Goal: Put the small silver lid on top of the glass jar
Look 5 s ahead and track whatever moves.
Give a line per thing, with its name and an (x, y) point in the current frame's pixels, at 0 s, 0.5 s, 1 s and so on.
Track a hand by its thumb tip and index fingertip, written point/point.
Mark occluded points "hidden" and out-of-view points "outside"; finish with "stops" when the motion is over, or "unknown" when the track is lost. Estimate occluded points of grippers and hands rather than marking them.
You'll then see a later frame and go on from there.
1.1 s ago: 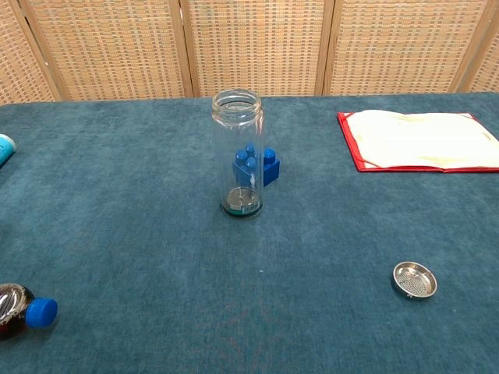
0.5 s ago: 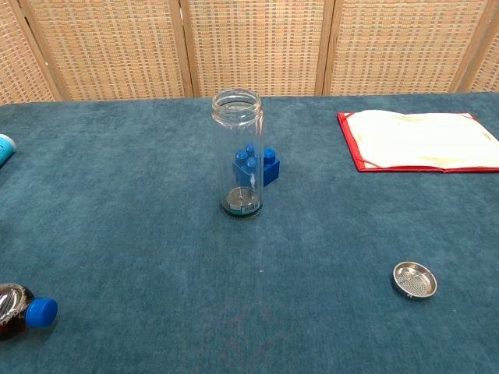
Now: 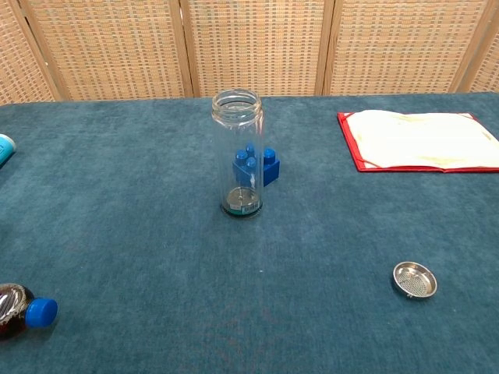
small silver strainer lid: (415, 280) (415, 280) (415, 280) (415, 280) (415, 280) (415, 280) (415, 280) (414, 280) (413, 278) (411, 276) (415, 266)
black and white robot hand: outside outside (479, 232)/(452, 182) (423, 249)/(405, 210) (421, 255)/(409, 237) (417, 271)/(404, 256) (418, 277)/(407, 263) (420, 279)/(411, 267) (416, 277)/(412, 268) (416, 273)/(416, 267) (418, 263)/(418, 258)

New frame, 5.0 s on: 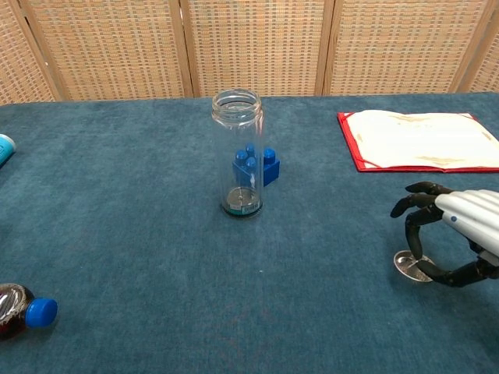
small silver strainer lid: (415, 266) (424, 177) (393, 86) (334, 57) (278, 60) (244, 63) (226, 77) (228, 87) (232, 94) (236, 100) (237, 112)
black and white robot hand: (418, 263)/(418, 258) (428, 168)/(429, 162) (397, 70)/(397, 64) (335, 39)/(335, 33) (278, 43)/(279, 38) (240, 47)/(242, 41) (223, 62)/(224, 57) (225, 73)/(226, 68) (229, 81)/(230, 76) (234, 88)/(231, 78) (252, 90)/(236, 56)

